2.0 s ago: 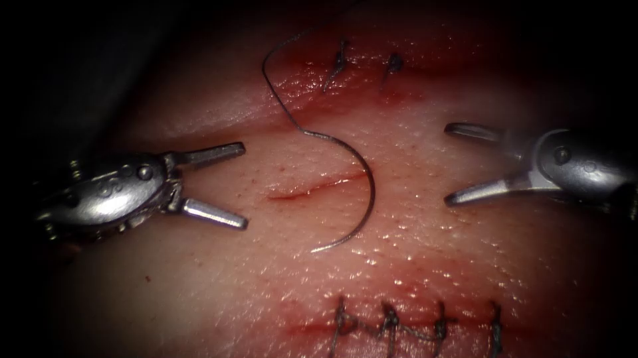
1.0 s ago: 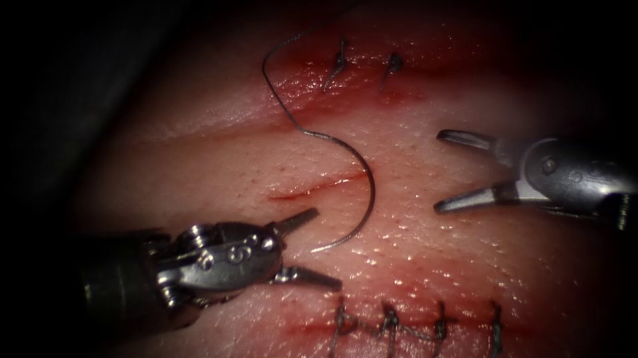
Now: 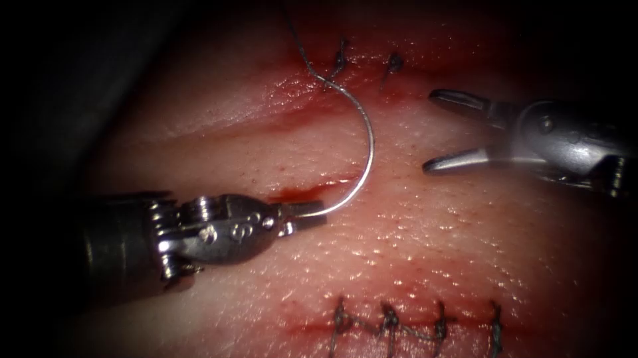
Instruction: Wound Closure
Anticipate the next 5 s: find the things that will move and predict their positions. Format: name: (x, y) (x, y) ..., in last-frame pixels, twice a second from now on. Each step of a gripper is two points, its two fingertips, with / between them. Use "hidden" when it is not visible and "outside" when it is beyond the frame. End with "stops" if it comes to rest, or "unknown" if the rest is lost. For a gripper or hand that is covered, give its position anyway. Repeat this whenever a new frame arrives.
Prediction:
curved suture needle: (348, 151) (355, 136) (359, 144) (358, 142) (361, 153) (352, 170) (335, 162) (326, 156) (324, 150) stops
blue-green suture thread: (299, 42) (312, 28) (321, 34) (322, 31) (335, 39) (323, 55) (291, 60) (254, 67) (224, 72) (235, 69) (244, 72)
left gripper: (323, 206)/(326, 219) (323, 195)/(328, 209) (325, 203)/(329, 218) (311, 181)/(327, 235) (317, 135)/(341, 236) (355, 124)/(363, 191) (366, 153)/(367, 184) (369, 160)/(368, 174) (365, 147)/(368, 160) (364, 130)/(368, 145) (364, 131)/(367, 145)
right gripper: (430, 95)/(423, 168) (425, 81)/(418, 129) (370, 86)/(362, 127) (355, 94)/(352, 109) (360, 96)/(358, 115) (351, 109)/(351, 134) (337, 113)/(339, 138) (346, 92)/(339, 138) (362, 69)/(340, 143) (346, 87)/(318, 161) (339, 69)/(307, 144)

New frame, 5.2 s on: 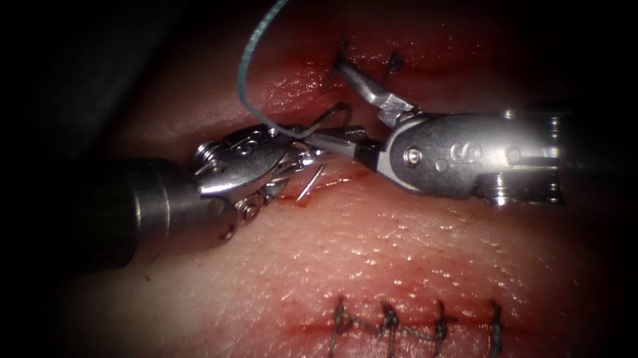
curved suture needle: (327, 147) (330, 137) (323, 133) (312, 140) (308, 151) (306, 157) (302, 156) (296, 157) (295, 177) (304, 200) (320, 218)
blue-green suture thread: (248, 73) (301, 60) (330, 53) (331, 74) (337, 100) (339, 107) (335, 106) (327, 106) (334, 116) (359, 129) (394, 140)
left gripper: (364, 131)/(367, 145) (323, 124)/(350, 183) (292, 168)/(323, 234) (295, 222)/(314, 263) (308, 231)/(326, 269) (309, 233)/(327, 271) (308, 233)/(325, 271) (306, 234)/(323, 272) (299, 237)/(318, 275) (299, 237)/(318, 275) (306, 235)/(324, 272)
right gripper: (336, 62)/(303, 137) (323, 75)/(313, 96) (304, 72)/(299, 93) (283, 80)/(282, 101) (277, 92)/(277, 113) (274, 98)/(274, 119) (267, 98)/(267, 119) (262, 99)/(262, 120) (263, 116)/(264, 136) (274, 138)/(275, 157) (290, 158)/(290, 176)

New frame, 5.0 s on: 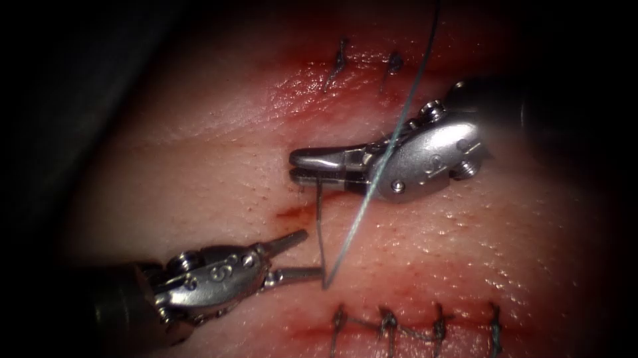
curved suture needle: (320, 218) (311, 205) (303, 211) (302, 211) (292, 190) (283, 169) (275, 151) (277, 148) (287, 166) (297, 200) (290, 199)
blue-green suture thread: (394, 140) (372, 129) (352, 122) (324, 121) (279, 99) (234, 77) (198, 58) (200, 57) (219, 83) (303, 109) (272, 97)
left gripper: (306, 235)/(324, 272) (307, 239)/(325, 275) (312, 244)/(328, 281) (335, 259)/(338, 274) (330, 261)/(332, 276) (324, 263)/(327, 277) (320, 265)/(321, 278) (318, 268)/(319, 283) (315, 269)/(317, 284) (312, 273)/(314, 288) (308, 272)/(311, 288)
right gripper: (290, 158)/(290, 176) (281, 151)/(281, 170) (275, 163)/(276, 181) (276, 161)/(277, 180) (264, 144)/(265, 162) (252, 126)/(253, 144) (241, 109)/(242, 127) (240, 99)/(240, 118) (249, 124)/(251, 142) (266, 165)/(269, 183) (261, 163)/(264, 181)

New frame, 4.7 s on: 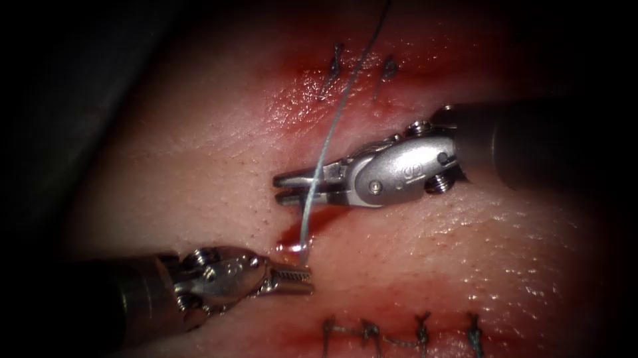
curved suture needle: (301, 214) (282, 189) (281, 177) (279, 171) (277, 163) (277, 152) (286, 150) (304, 134) (310, 130) (306, 149) (302, 172)
blue-green suture thread: (336, 119) (229, 82) (211, 78) (204, 74) (202, 67) (207, 56) (227, 60) (261, 48) (272, 45) (281, 76) (307, 115)
left gripper: (310, 274)/(313, 289) (306, 271)/(309, 286) (307, 270)/(309, 284) (307, 270)/(310, 284) (307, 270)/(310, 285) (308, 272)/(310, 288) (293, 267)/(296, 281) (290, 247)/(294, 259) (310, 232)/(315, 244) (331, 227)/(334, 239) (336, 228)/(337, 241)
right gripper: (273, 181)/(276, 200) (253, 151)/(255, 169) (247, 141)/(249, 158) (247, 134)/(249, 152) (247, 123)/(248, 141) (246, 106)/(247, 123) (258, 100)/(259, 118) (281, 78)/(280, 97) (286, 73)/(287, 92) (279, 98)/(281, 118) (271, 126)/(275, 143)

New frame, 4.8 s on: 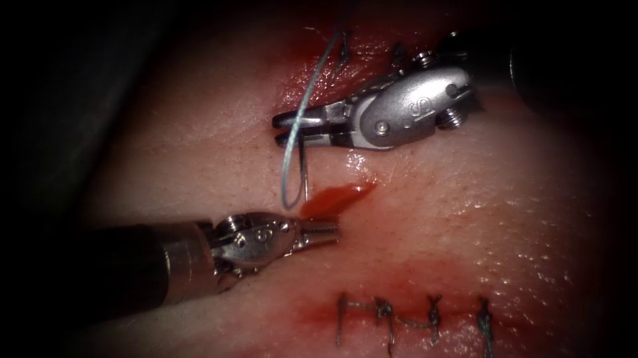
curved suture needle: (302, 164) (301, 185) (306, 208) (315, 234) (322, 252) (310, 215) (295, 180) (289, 171) (289, 170) (284, 175) (287, 188)
blue-green suture thread: (301, 109) (315, 124) (350, 149) (390, 178) (376, 181) (325, 132) (254, 87) (203, 72) (209, 64) (219, 60) (234, 56)
left gripper: (338, 225)/(339, 238) (332, 233)/(334, 245) (326, 237)/(328, 249) (320, 238)/(322, 252) (322, 238)/(324, 253) (321, 243)/(324, 256) (322, 247)/(324, 258) (323, 248)/(325, 260) (323, 250)/(325, 261) (312, 259)/(314, 271) (300, 266)/(302, 276)
right gripper: (273, 122)/(276, 140) (269, 131)/(273, 148) (271, 157)/(277, 173) (279, 194)/(285, 209) (288, 210)/(293, 225) (281, 179)/(287, 196) (266, 148)/(271, 166) (255, 135)/(257, 152) (255, 130)/(256, 146) (250, 132)/(252, 148) (256, 139)/(258, 154)

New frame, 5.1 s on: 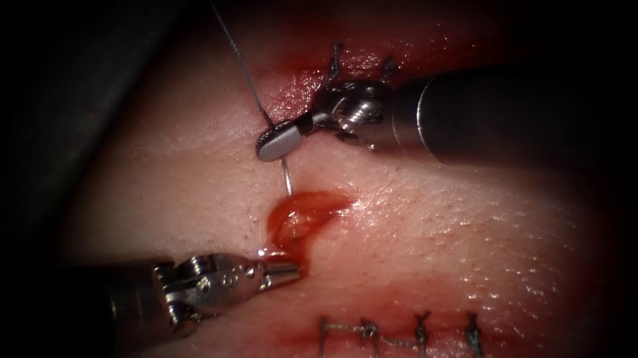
curved suture needle: (288, 191) (289, 204) (290, 218) (289, 222) (289, 223) (286, 214) (288, 211) (287, 231) (290, 229) (295, 221) (298, 215)
blue-green suture thread: (237, 56) (231, 71) (226, 86) (222, 95) (221, 97) (228, 84) (249, 74) (281, 78) (272, 81) (260, 80) (261, 76)
left gripper: (298, 266)/(300, 276) (295, 265)/(297, 275) (293, 263)/(295, 273) (291, 263)/(293, 272) (291, 263)/(293, 272) (291, 263)/(293, 272) (290, 263)/(292, 273) (290, 266)/(292, 277) (278, 262)/(280, 273) (275, 250)/(278, 272) (295, 235)/(303, 283)
right gripper: (258, 141)/(259, 155) (258, 151)/(264, 174) (258, 160)/(268, 192) (260, 156)/(270, 203) (258, 154)/(265, 210) (247, 149)/(247, 172) (256, 153)/(253, 166) (269, 180)/(267, 194) (300, 160)/(303, 190) (335, 130)/(341, 170) (354, 117)/(361, 155)

